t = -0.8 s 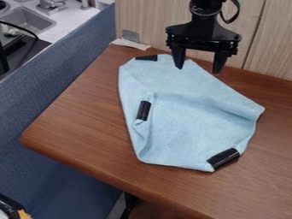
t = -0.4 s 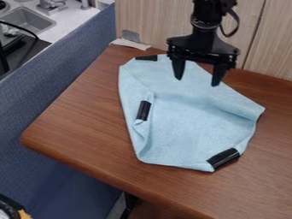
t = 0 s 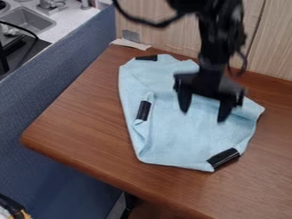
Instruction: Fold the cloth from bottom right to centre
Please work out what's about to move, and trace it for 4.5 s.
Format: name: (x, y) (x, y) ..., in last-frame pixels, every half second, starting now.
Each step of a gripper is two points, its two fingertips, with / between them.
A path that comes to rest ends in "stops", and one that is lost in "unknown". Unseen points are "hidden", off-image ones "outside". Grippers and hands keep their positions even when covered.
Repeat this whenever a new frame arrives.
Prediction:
light blue cloth with black tape: (183, 113) (183, 113) (183, 113) (185, 115) (185, 117) (180, 109) (177, 95) (173, 95) (172, 95) (171, 95)
black robot gripper: (184, 113)/(220, 122) (195, 140)/(229, 155) (201, 156)/(235, 174) (212, 161)/(232, 172) (218, 167)/(225, 170) (212, 140)/(218, 142) (209, 92)/(215, 94) (177, 95)/(183, 96) (167, 101)/(174, 103) (157, 102)/(176, 108)

